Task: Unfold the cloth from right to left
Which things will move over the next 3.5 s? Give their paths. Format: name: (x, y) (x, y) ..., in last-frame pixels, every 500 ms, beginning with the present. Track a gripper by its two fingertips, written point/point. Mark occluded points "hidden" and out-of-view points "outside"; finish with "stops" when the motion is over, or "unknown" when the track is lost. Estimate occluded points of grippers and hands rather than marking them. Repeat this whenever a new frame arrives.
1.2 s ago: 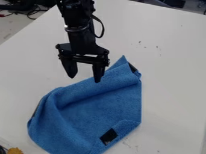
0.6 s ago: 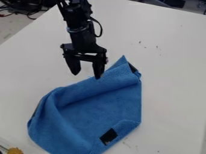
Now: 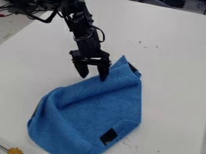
blue microfiber cloth: (88, 111) (87, 111) (87, 110) (87, 105) (86, 100) (86, 97) (83, 96) (81, 94)
black robot gripper: (84, 77)/(103, 81) (86, 79)/(97, 82) (90, 79)/(93, 80) (81, 73)/(84, 74) (71, 68)/(75, 68) (68, 66)/(71, 66) (61, 64)/(65, 65) (57, 59)/(63, 60)

